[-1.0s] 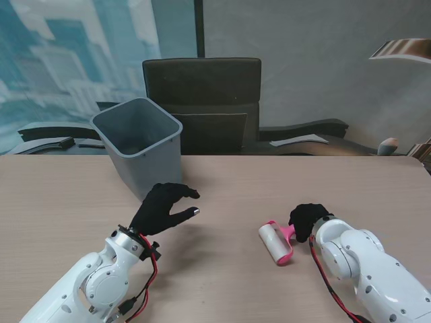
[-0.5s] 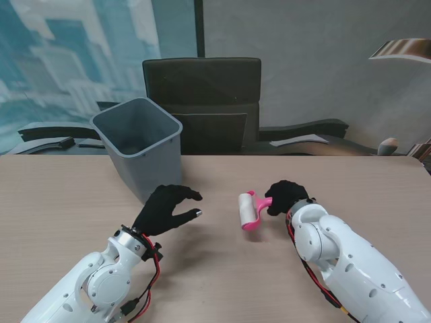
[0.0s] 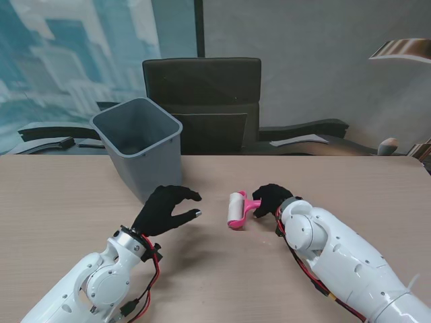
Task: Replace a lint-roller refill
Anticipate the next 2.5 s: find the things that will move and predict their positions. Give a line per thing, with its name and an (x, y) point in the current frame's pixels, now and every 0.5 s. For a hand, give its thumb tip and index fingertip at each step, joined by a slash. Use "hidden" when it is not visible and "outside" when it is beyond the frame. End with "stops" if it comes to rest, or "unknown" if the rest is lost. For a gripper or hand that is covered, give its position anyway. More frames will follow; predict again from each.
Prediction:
left robot hand: (199, 213)/(200, 199) (199, 215)/(201, 198) (198, 216)/(199, 196) (194, 211)/(195, 187) stops
right robot hand: (256, 215)/(254, 197) (254, 217)/(256, 200) (254, 203)/(257, 182) (236, 199)/(235, 177) (231, 206)/(229, 187) (231, 208)/(230, 189)

